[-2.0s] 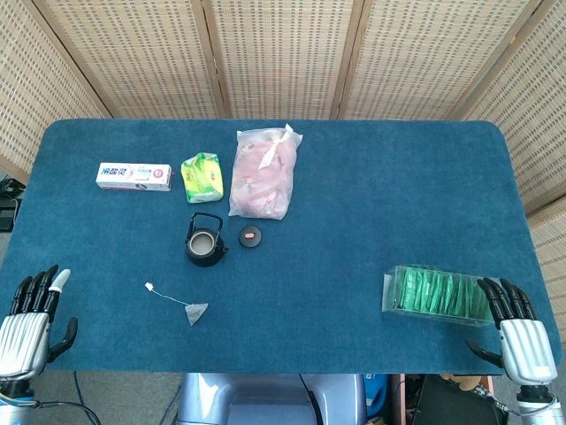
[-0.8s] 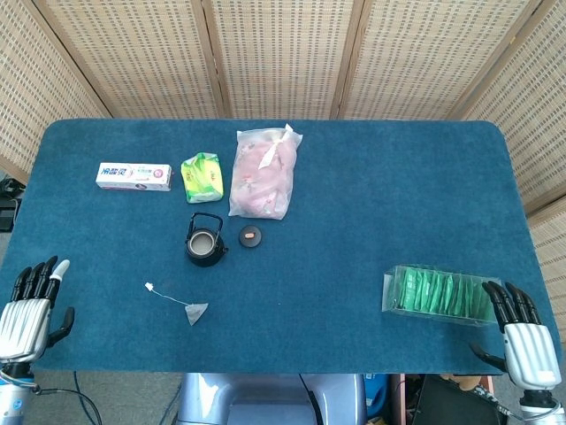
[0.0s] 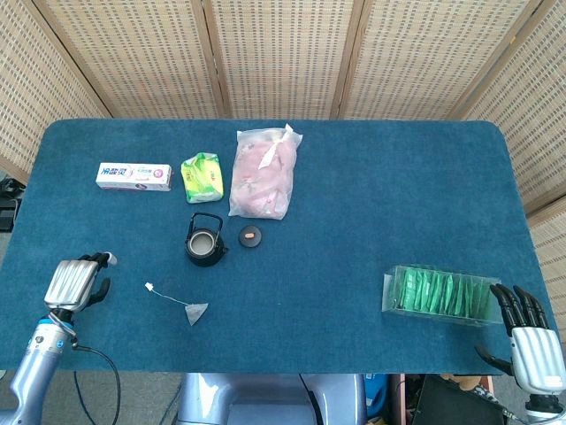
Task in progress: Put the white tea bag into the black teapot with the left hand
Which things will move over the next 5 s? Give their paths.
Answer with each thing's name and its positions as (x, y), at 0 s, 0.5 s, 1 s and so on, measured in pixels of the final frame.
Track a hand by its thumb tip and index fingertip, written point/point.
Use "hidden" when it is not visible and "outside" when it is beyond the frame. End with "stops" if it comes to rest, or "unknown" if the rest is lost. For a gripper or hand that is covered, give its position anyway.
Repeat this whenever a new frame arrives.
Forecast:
left robot hand: (107, 279)/(115, 262) (124, 284)/(126, 273) (134, 296)/(135, 274) (141, 292)/(142, 275) (145, 287)/(146, 278) (146, 289)/(146, 282) (148, 289)/(149, 284) (148, 289)/(149, 285) (149, 290)/(149, 286) (150, 289)/(148, 286) (151, 279)/(150, 276)
right robot hand: (476, 346)/(492, 285) (479, 347)/(494, 286) (480, 347)/(496, 286) (482, 347)/(500, 287) (485, 348)/(504, 289) (487, 349)/(507, 290) (489, 351)/(510, 291) (490, 351)/(511, 291) stops

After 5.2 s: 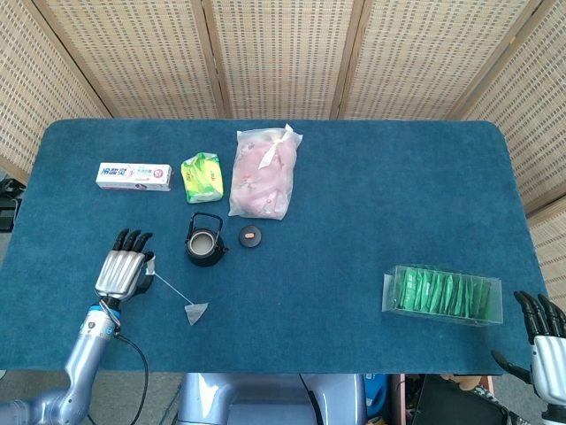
white tea bag: (195, 312) (194, 283) (205, 257) (214, 242) (202, 245) stops
left robot hand: (152, 274)/(150, 272) (174, 252)/(172, 249) (185, 236)/(184, 232) (183, 224)/(181, 221) (171, 221)/(171, 218) (170, 231)/(169, 228) (159, 259)/(157, 255) (154, 274)/(152, 271) (155, 277)/(167, 228) (153, 268)/(169, 220) (162, 269)/(183, 231)

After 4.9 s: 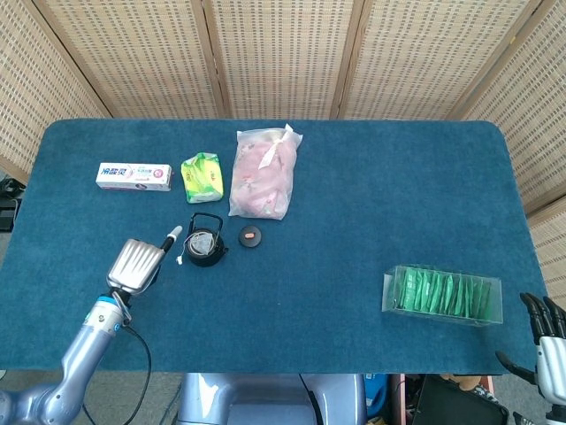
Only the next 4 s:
left robot hand: (159, 268)/(180, 228) (175, 274)/(195, 243) (180, 276)/(200, 246) (182, 275)/(201, 244) (180, 270)/(197, 242) (181, 269)/(197, 241) (181, 269)/(198, 239) (159, 270)/(177, 230) (126, 278)/(132, 234)

